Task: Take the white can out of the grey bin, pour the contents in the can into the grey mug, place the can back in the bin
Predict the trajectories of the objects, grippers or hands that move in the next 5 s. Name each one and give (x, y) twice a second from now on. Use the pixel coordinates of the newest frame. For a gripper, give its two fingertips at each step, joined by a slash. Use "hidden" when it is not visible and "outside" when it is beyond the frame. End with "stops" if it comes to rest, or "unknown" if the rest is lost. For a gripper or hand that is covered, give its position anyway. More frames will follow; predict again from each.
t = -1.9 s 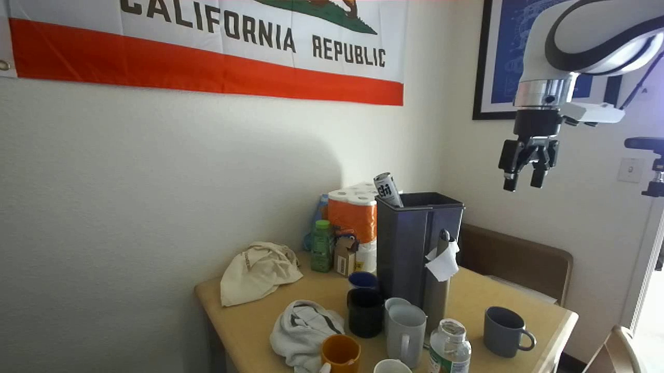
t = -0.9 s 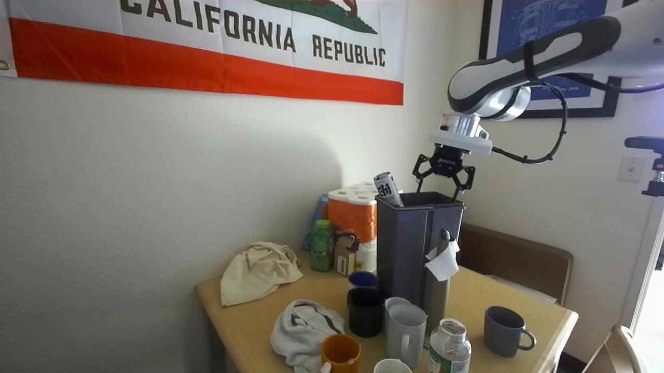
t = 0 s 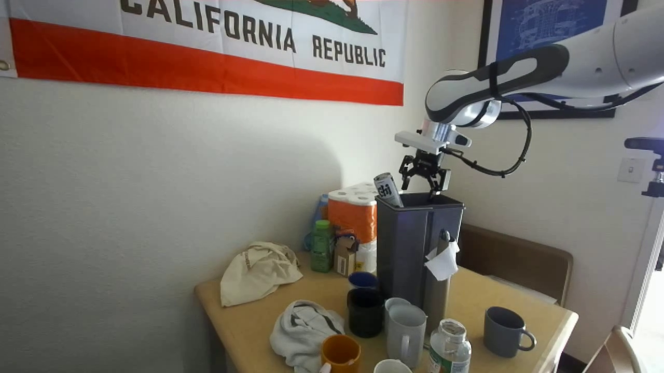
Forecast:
white can: (391, 196) (391, 196) (391, 196) (391, 196) (389, 195) (390, 183) (410, 157) (450, 156) (493, 187) (519, 227) (535, 257)
gripper: (428, 202)/(405, 190) (419, 202)/(400, 189) (408, 203)/(393, 189) (398, 205)/(387, 190) (393, 203)/(386, 193) (390, 190)/(386, 185) (412, 160)/(405, 156) (454, 154)/(446, 151) (499, 189)/(489, 187) (525, 228)/(513, 226) (540, 259)/(527, 257)

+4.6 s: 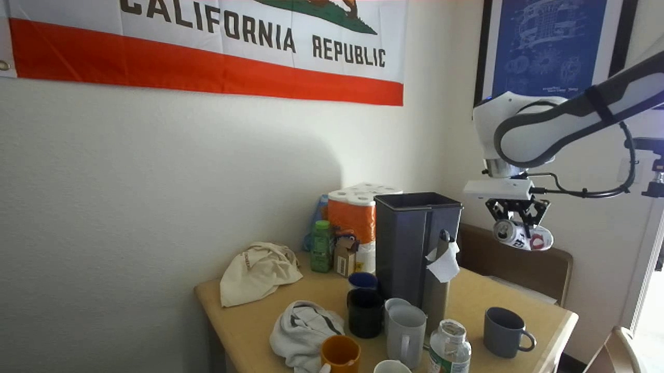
white can: (523, 235) (537, 262) (539, 269) (534, 270) hidden hidden hidden hidden hidden hidden (521, 214)
gripper: (528, 236)/(516, 234) (543, 262)/(530, 260) (544, 267)/(531, 265) (535, 267)/(523, 266) (528, 264)/(516, 263) (526, 255)/(514, 255) (527, 247)/(515, 247) (524, 240)/(512, 241) (524, 238)/(512, 239) (533, 241)/(520, 241) (536, 232)/(524, 231)

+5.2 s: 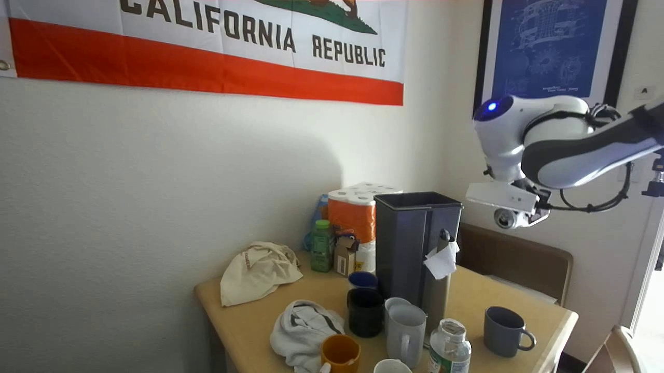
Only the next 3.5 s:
white can: (521, 214) (471, 163) (425, 163) (401, 184) (407, 201) (412, 216) stops
gripper: (527, 214)/(515, 212) (475, 164)/(466, 159) (426, 168)/(421, 161) (404, 189)/(400, 182) (414, 192)/(404, 173) (424, 187)/(408, 165) (437, 170)/(414, 152) (464, 158)/(431, 147)

